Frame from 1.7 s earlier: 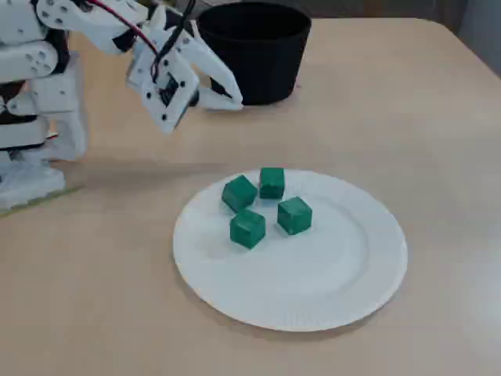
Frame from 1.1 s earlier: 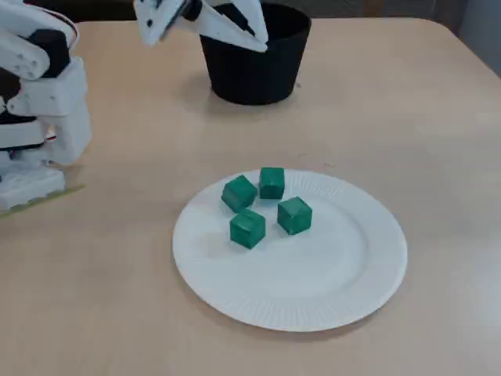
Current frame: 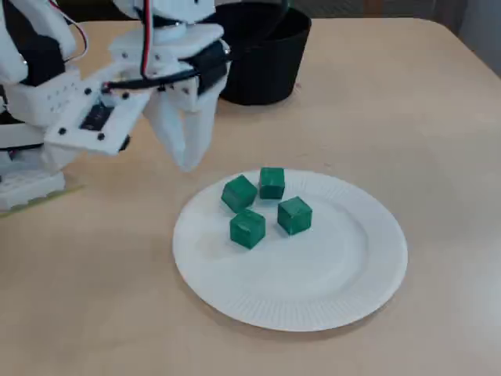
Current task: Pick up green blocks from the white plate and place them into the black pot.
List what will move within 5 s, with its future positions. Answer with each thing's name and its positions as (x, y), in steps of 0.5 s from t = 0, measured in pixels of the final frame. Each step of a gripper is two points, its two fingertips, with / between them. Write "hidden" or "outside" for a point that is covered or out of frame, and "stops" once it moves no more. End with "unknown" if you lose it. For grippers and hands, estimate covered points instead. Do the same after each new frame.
gripper: (188, 171)/(188, 171) (190, 195)/(250, 215) (211, 213)/(264, 231) (236, 232)/(259, 240) (317, 129)/(335, 123) outside (269, 5)/outside (266, 27)/(266, 26) (240, 113)/(240, 113) (260, 153)/(260, 153) (257, 179)/(295, 200)

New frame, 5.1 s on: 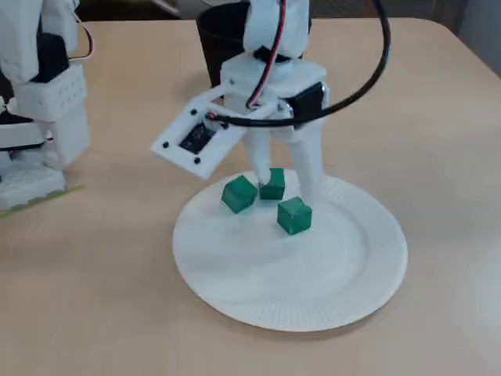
green block: (294, 215) (321, 191) (347, 167) hidden hidden hidden hidden hidden hidden hidden hidden
green block: (272, 183) (272, 184) (272, 185) (272, 185) (272, 185) (272, 185) (272, 185) (272, 185) (272, 185) (271, 185) (288, 175)
green block: (240, 194) (240, 194) (240, 194) (240, 194) (240, 194) (240, 194) (240, 194) (240, 194) (240, 194) (242, 197) (247, 203)
gripper: (262, 185)/(301, 206) (268, 204)/(302, 224) (301, 220)/(317, 226) outside (266, 2)/outside (261, 25)/(277, 4) (265, 73)/(265, 73) (250, 154)/(272, 147) (245, 170)/(296, 158) (251, 185)/(298, 177) (269, 203)/(287, 200)

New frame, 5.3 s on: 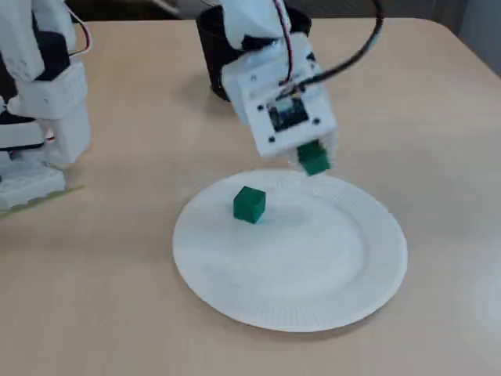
green block: (250, 204) (250, 204) (250, 204) (250, 204) (250, 204) (250, 204) (250, 204) (258, 205) (273, 207) (282, 208) hidden
gripper: (300, 179)/(318, 172) outside (261, 14)/outside (251, 19)/outside (290, 30)/(290, 30) (238, 165)/(238, 165) (240, 184)/(284, 182) (234, 200)/(291, 206) (249, 219)/(284, 226) (347, 173)/(367, 166) outside

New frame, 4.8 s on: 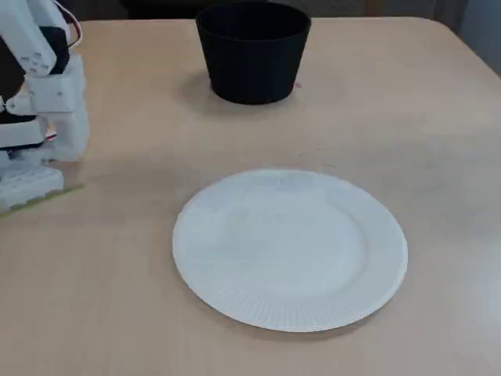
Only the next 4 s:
gripper: outside outside (252, 0)/outside (255, 6)/outside outside (220, 101)/(220, 101) (211, 133)/(211, 133) stops

